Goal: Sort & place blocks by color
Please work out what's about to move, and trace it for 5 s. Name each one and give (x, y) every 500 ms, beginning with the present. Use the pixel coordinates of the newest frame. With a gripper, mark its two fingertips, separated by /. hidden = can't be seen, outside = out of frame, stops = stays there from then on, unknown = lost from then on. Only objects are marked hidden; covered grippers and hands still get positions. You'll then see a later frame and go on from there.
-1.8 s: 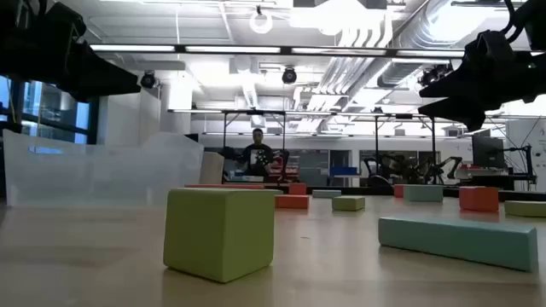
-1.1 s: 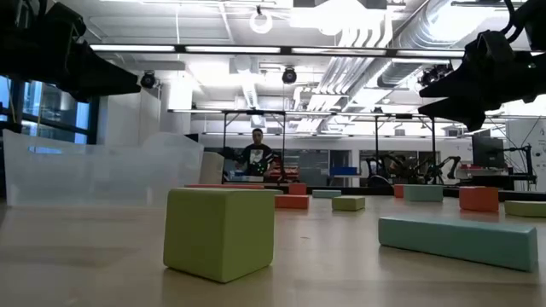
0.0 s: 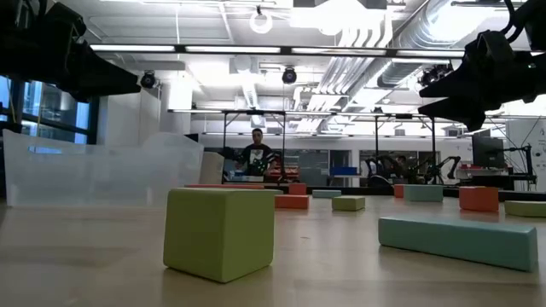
robot's right gripper: (419, 97)/(418, 112) (419, 97)/(418, 112) (419, 97)/(418, 112) (419, 97)/(418, 112) (419, 97)/(418, 112) (418, 94)/(418, 114) (416, 94)/(419, 116) (413, 90)/(418, 112) (416, 47)/(417, 70) (413, 20)/(418, 39) (406, 54)/(415, 63)

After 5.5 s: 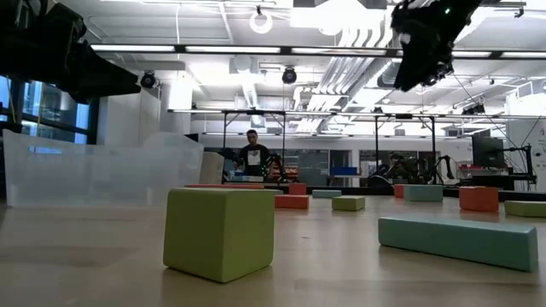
short teal block: (423, 194) (423, 194) (423, 194) (423, 194) (423, 194) (423, 194) (425, 194) (401, 169) (369, 133) (340, 78) (405, 58)
robot's right gripper: (395, 92)/(402, 94) (408, 130)/(407, 131) (416, 156)/(407, 154) (422, 171)/(414, 170) (412, 176)/(406, 175) (420, 193)/(414, 191) (421, 194)/(419, 193) (415, 178)/(416, 179) (355, 127)/(356, 130) (335, 75)/(337, 78) (370, 62)/(371, 67)

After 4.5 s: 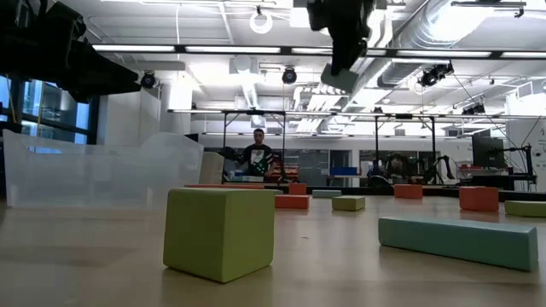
short teal block: (340, 78) (405, 58) (471, 38) (524, 22) hidden hidden hidden hidden hidden hidden hidden
robot's left gripper: (139, 85)/(139, 80) (139, 85)/(139, 80) (139, 85)/(139, 80) (139, 85)/(139, 80) (139, 86)/(139, 79) (139, 86)/(139, 79) (139, 86)/(139, 79) (139, 86)/(139, 79) (139, 83)/(139, 76) (140, 57)/(140, 44) (136, 57)/(139, 45)
robot's right gripper: (335, 75)/(337, 78) (370, 62)/(371, 67) (452, 48)/(452, 57) outside outside outside outside outside outside outside (510, 12)/(533, 56)

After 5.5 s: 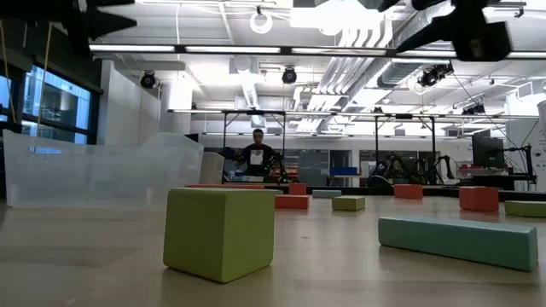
robot's left gripper: (136, 14)/outside outside outside (232, 24)/(236, 7) (237, 82)/(246, 56) (242, 121)/(254, 97) (234, 150)/(246, 131) (241, 161)/(247, 147) (245, 171)/(252, 158) (251, 181)/(258, 172) (244, 188)/(250, 182)
robot's right gripper: (379, 14)/(395, 50) outside/(332, 15) outside outside outside outside/(370, 7) outside/(372, 11) outside/(373, 15) stops

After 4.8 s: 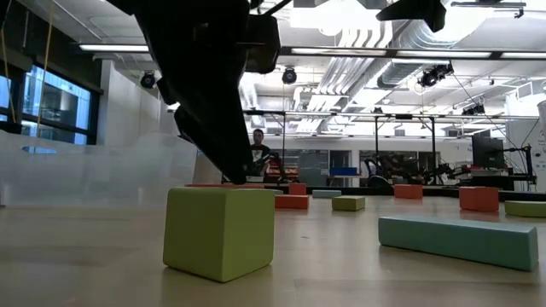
red block: (224, 202) (224, 202) (224, 202) (237, 157) (250, 113) (229, 72) (202, 75) (184, 113) hidden hidden hidden
robot's left gripper: (243, 183)/(249, 175) (245, 214)/(251, 214) (244, 222)/(246, 226) (248, 195)/(248, 195) (267, 122)/(268, 122) (236, 72)/(236, 72) (212, 77)/(212, 77) (189, 121)/(189, 121) (179, 154)/(180, 154) (179, 177)/(179, 177) (180, 183)/(181, 183)
robot's right gripper: outside/(374, 17) outside/(375, 18) outside/(375, 18) outside/(375, 18) outside/(375, 19) (371, 1)/(375, 20) (366, 10)/(373, 28) (363, 20)/(372, 37) (362, 28)/(372, 44) (363, 32)/(374, 47) (363, 33)/(374, 47)

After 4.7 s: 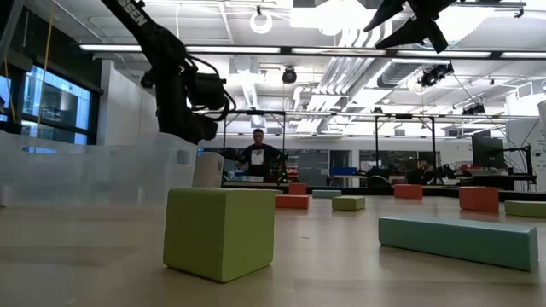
robot's left gripper: (179, 183)/(179, 183) (181, 183)/(183, 183) (184, 173)/(186, 173) (197, 141)/(199, 140) (213, 99)/(215, 95) (195, 45)/(198, 38) (175, 27)/(179, 19) (170, 32)/(174, 25) stops
robot's right gripper: (363, 32)/(374, 47) (363, 33)/(374, 47) (364, 34)/(375, 49) (369, 43)/(379, 59) (365, 37)/(375, 53) (351, 36)/(355, 50) (335, 57)/(334, 67) (360, 111)/(344, 117) (365, 163)/(341, 164) (363, 180)/(333, 177) (368, 205)/(337, 200)

